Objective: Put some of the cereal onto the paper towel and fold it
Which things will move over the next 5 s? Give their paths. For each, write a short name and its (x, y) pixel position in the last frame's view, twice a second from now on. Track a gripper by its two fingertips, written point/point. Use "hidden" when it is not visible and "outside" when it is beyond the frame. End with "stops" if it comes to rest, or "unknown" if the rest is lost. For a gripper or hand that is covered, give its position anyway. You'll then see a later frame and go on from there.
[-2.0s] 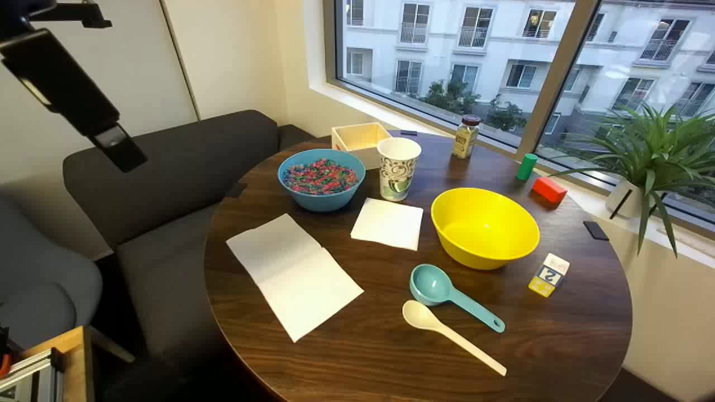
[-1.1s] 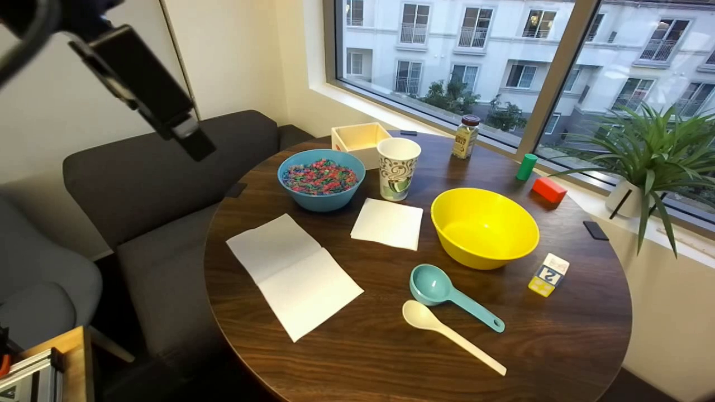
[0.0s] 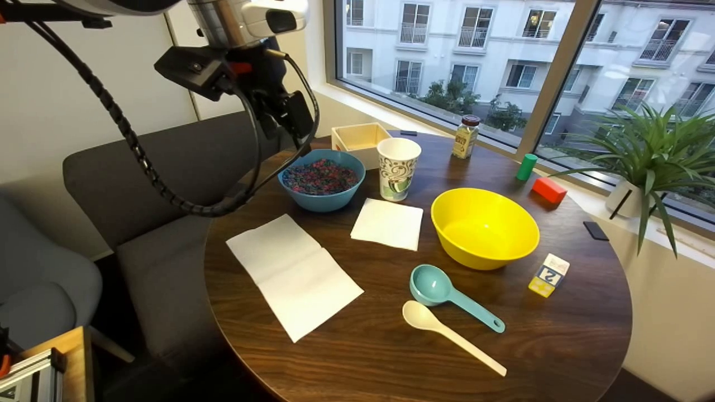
gripper: (306, 153)/(275, 139) (309, 152)/(277, 137) (310, 156)/(280, 140) (319, 171)/(291, 153) (331, 179)/(302, 162) (335, 181)/(307, 166) (337, 181)/(316, 170) (329, 180)/(325, 178) (333, 183)/(322, 177) (335, 185)/(320, 178) (330, 183)/(326, 181)

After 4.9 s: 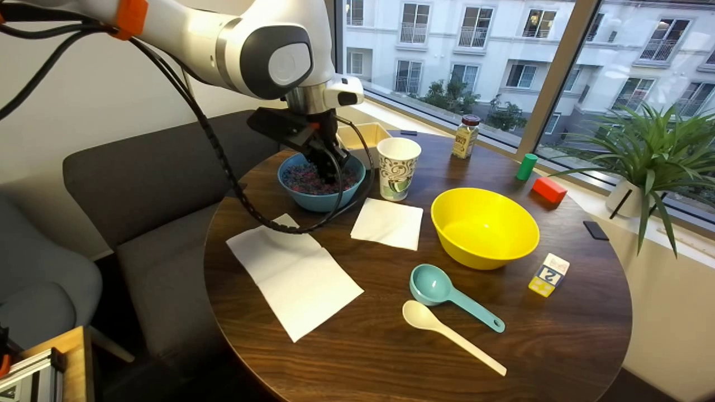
pinch of colorful cereal pieces: (327, 182) (325, 176) (324, 169) (320, 164) (301, 177) (287, 194) (283, 214) (287, 234) (294, 257) (300, 272) (302, 277)
gripper: (330, 183)/(326, 181) (332, 175)/(328, 173) (330, 168)/(326, 166) (326, 167)/(322, 164) (307, 176)/(303, 174) (286, 201)/(282, 198) (282, 211)/(278, 207) (291, 234)/(288, 230) (295, 265)/(292, 260) (306, 274)/(303, 269) (310, 281)/(307, 275)

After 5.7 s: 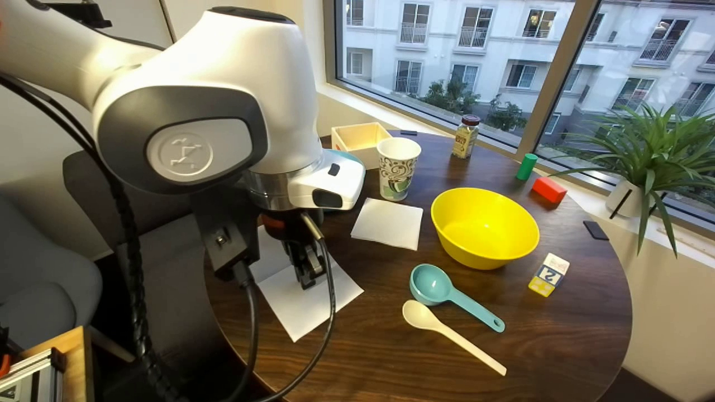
gripper: (309, 286)/(305, 281) (316, 294)/(299, 267) (326, 287)/(299, 251) (302, 262)/(278, 231) (276, 248)/(253, 225) (276, 248)/(253, 225) (268, 247)/(244, 227) (260, 241)/(232, 226) (255, 246)/(233, 234) (252, 247)/(236, 238) (251, 245)/(244, 242)

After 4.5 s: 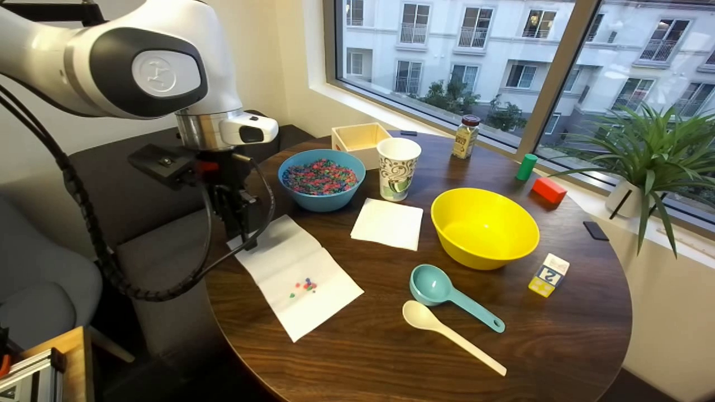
gripper: (252, 247)/(236, 238) (251, 246)/(244, 242) (251, 244)/(251, 244) (257, 242)/(247, 237) (264, 235)/(237, 225) (266, 242)/(239, 233) (264, 243)/(255, 240) (262, 243)/(262, 243) (271, 235)/(254, 231) (276, 219)/(243, 214) (280, 229)/(248, 223)

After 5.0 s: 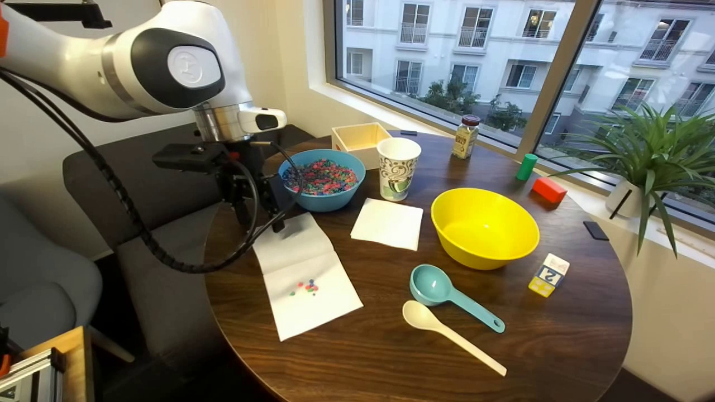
large white paper towel: (303, 275) (303, 275) (306, 276) (308, 278) (308, 280) (309, 281) (312, 289) (311, 296) stops
gripper: (280, 229)/(248, 223) (277, 232)/(257, 228) (270, 234)/(268, 233) (273, 235)/(271, 234) (274, 226)/(272, 226) (279, 240)/(277, 240) (295, 257)/(293, 256) (293, 279)/(292, 278) (297, 295)/(295, 291) (304, 299)/(292, 277) (290, 264)/(277, 238)

